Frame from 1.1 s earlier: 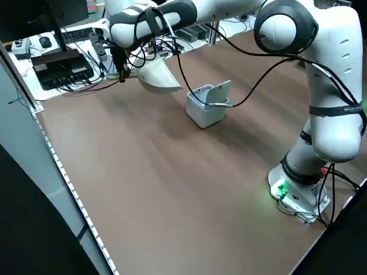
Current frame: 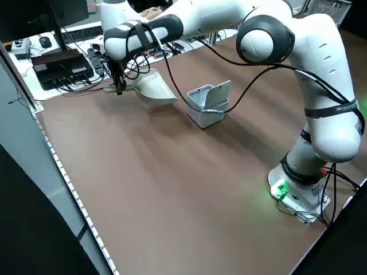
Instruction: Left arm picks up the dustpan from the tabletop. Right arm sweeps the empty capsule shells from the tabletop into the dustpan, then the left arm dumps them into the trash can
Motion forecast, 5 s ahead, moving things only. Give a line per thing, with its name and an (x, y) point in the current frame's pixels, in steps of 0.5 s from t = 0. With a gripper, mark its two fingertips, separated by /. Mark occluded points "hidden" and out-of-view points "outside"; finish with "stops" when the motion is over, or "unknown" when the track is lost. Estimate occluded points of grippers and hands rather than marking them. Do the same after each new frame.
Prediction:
pale green dustpan: (147, 88) (147, 98) (146, 109) (147, 114) (148, 120) (148, 121) stops
robot's left gripper: (116, 89)/(119, 94) (116, 99)/(119, 103) (115, 113)/(118, 118) (116, 122)/(119, 127) (117, 125)/(120, 130) (117, 125)/(120, 130) (115, 122)/(120, 130) (111, 97)/(116, 112) (148, 51)/(143, 62) (182, 18)/(172, 26) (211, 2)/(198, 7)

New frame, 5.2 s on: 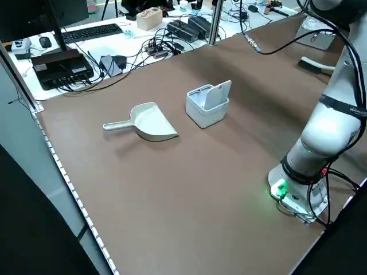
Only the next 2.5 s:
robot's left gripper: (213, 6)/(199, 8) (207, 7)/(193, 12) (218, 4)/(203, 8) outside/(204, 2) stops

